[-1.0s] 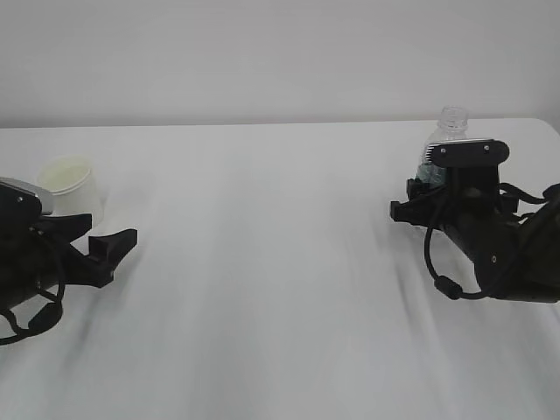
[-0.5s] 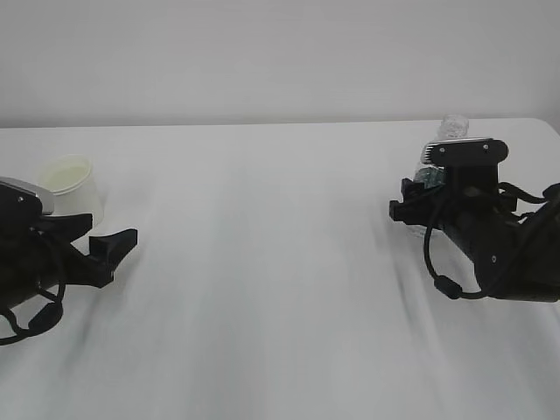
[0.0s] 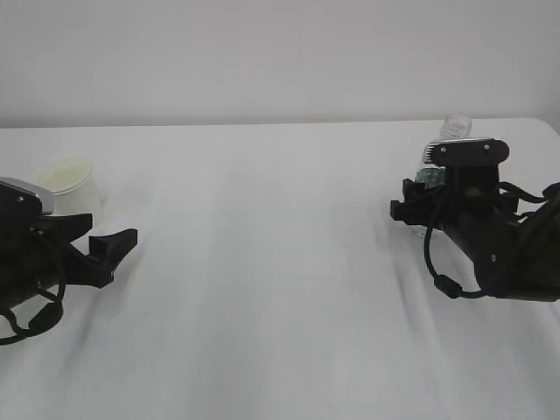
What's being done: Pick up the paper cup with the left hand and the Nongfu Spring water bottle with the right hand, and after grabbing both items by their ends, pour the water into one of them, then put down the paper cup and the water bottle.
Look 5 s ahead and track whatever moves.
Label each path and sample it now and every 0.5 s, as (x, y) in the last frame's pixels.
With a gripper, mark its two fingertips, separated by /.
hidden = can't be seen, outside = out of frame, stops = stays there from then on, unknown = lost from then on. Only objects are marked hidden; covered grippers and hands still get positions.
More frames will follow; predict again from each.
robot's left gripper: (95, 224)/(132, 236) (95, 224)/(132, 236) (95, 224)/(132, 236) (91, 204)/(129, 216) (65, 177)/(107, 188) (29, 140)/(77, 151) outside/(16, 97) outside outside outside outside
robot's right gripper: (410, 189)/(451, 185) (404, 196)/(449, 190) (413, 197)/(460, 191) (423, 202)/(472, 196) (424, 197)/(474, 190) (429, 186)/(480, 177) (442, 160)/(496, 147) (482, 155)/(542, 137) (532, 109)/outside outside outside

